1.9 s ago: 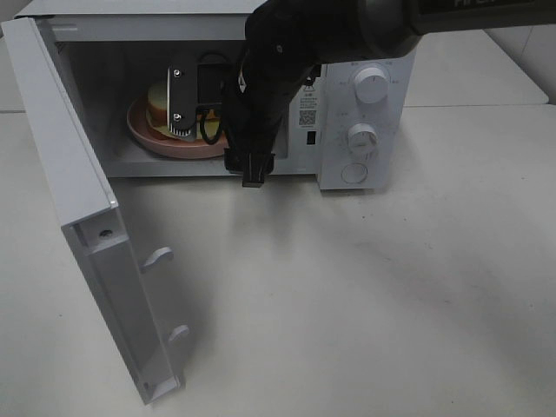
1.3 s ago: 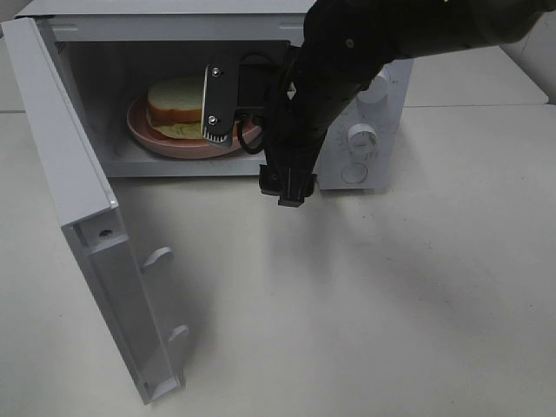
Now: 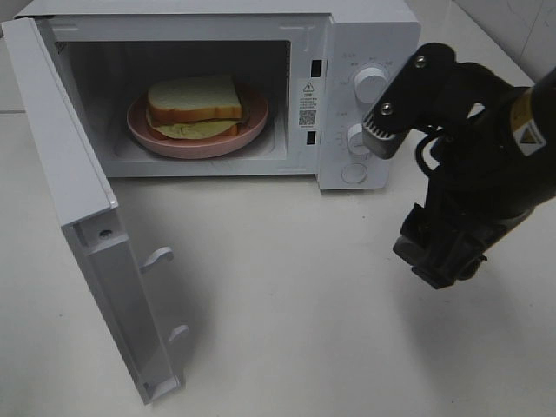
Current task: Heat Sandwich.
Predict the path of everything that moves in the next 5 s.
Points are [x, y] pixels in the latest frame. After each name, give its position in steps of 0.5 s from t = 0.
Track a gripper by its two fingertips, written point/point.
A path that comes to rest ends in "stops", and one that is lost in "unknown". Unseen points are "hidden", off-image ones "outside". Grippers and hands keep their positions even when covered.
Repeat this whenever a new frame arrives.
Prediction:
right gripper: [407, 243]/[422, 178] [478, 276]/[496, 209] [536, 301]/[554, 235] outside outside outside outside outside outside outside outside

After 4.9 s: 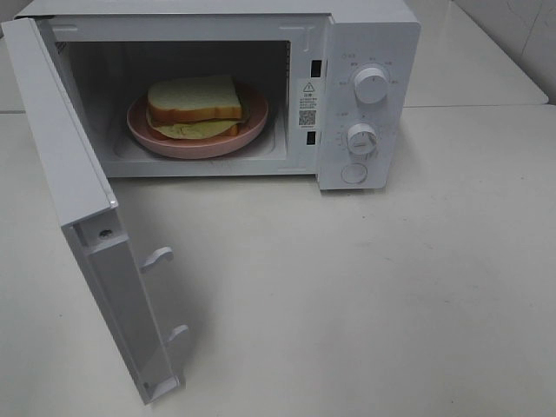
white microwave door: [94, 207] [94, 207] [94, 207] [94, 207] [94, 207] [94, 207] [94, 207] [94, 207] [102, 200] [165, 149] [177, 110]
left gripper: outside outside outside outside outside outside outside outside [33, 142]/[37, 148] [95, 152]/[99, 159] [145, 136]/[149, 142]

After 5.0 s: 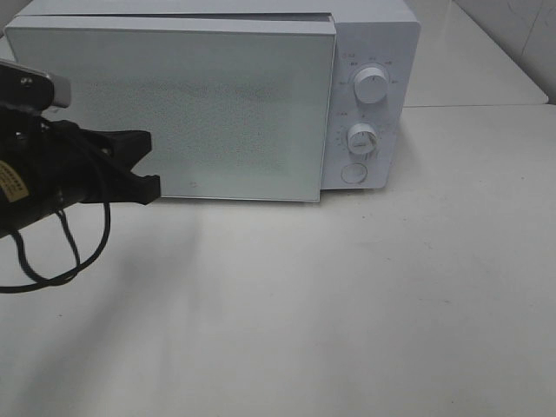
left gripper: [145, 136]/[149, 142] [207, 113]/[212, 118] [255, 94]/[260, 98] [279, 89]/[285, 92] [284, 90]/[290, 93] [289, 91]/[295, 94] [294, 91]/[300, 94] [291, 89]/[297, 91] [271, 101]/[277, 104] [217, 115]/[266, 142] [149, 128]/[210, 161]

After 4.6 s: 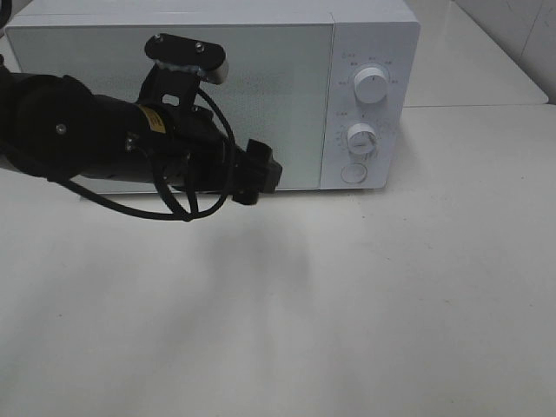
left gripper: [205, 117]/[264, 151] [136, 131]/[196, 163] [66, 145]/[129, 175] [10, 156]/[75, 184] outside outside outside outside outside outside outside

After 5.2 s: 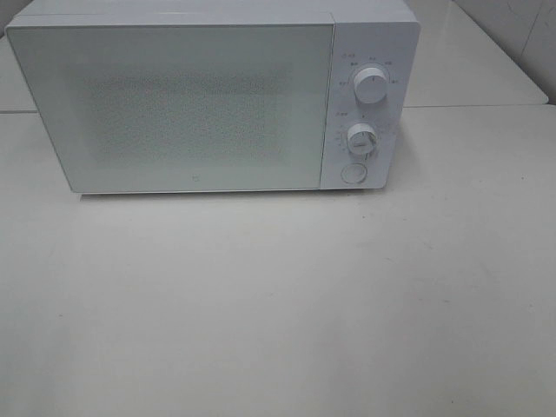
right gripper: outside outside outside outside outside outside outside [513, 119]/[554, 120] [481, 132]/[550, 135] [415, 152]/[496, 154] [383, 161]/[465, 161]

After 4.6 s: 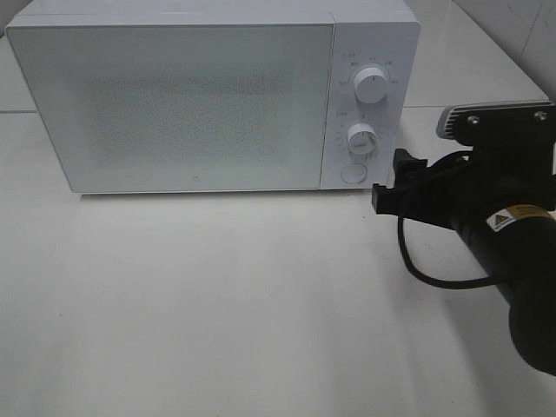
right gripper: [400, 156]/[483, 158] [379, 162]/[461, 162] [357, 168]/[439, 166] [349, 147]/[417, 146] [335, 143]/[398, 142] [339, 142]/[390, 141] [343, 141]/[383, 140] [346, 140]/[377, 140] [347, 138]/[376, 141] [348, 137]/[375, 142] [351, 131]/[372, 147]

